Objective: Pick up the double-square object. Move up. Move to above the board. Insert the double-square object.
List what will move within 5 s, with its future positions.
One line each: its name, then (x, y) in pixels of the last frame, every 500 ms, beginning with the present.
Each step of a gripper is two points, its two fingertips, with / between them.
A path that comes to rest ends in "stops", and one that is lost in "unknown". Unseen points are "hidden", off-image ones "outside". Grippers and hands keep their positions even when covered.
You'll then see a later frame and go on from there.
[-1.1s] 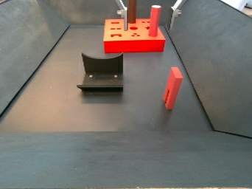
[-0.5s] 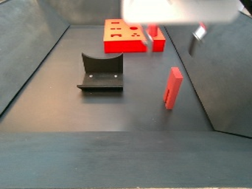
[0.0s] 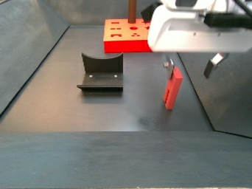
red double-square block: (173, 88) (182, 88) (181, 88) (180, 87) (181, 76) (187, 59) (194, 40) (202, 14) (206, 2) hidden hidden
gripper: (171, 76)/(204, 76) (171, 88)/(191, 87) (173, 87)/(187, 87) (171, 88)/(186, 87) (173, 77)/(188, 77) (176, 61)/(193, 62) (183, 38)/(202, 39) (193, 5)/(215, 7) outside outside outside

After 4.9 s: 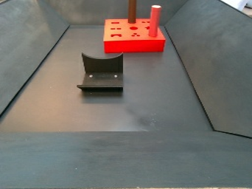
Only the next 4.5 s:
red double-square block: hidden hidden hidden hidden (124, 0) (122, 1) (120, 2) (121, 5) (122, 9) (116, 14)
gripper: outside outside outside outside outside outside outside outside/(122, 3) (122, 6)/(122, 10) (117, 11)/(117, 15)

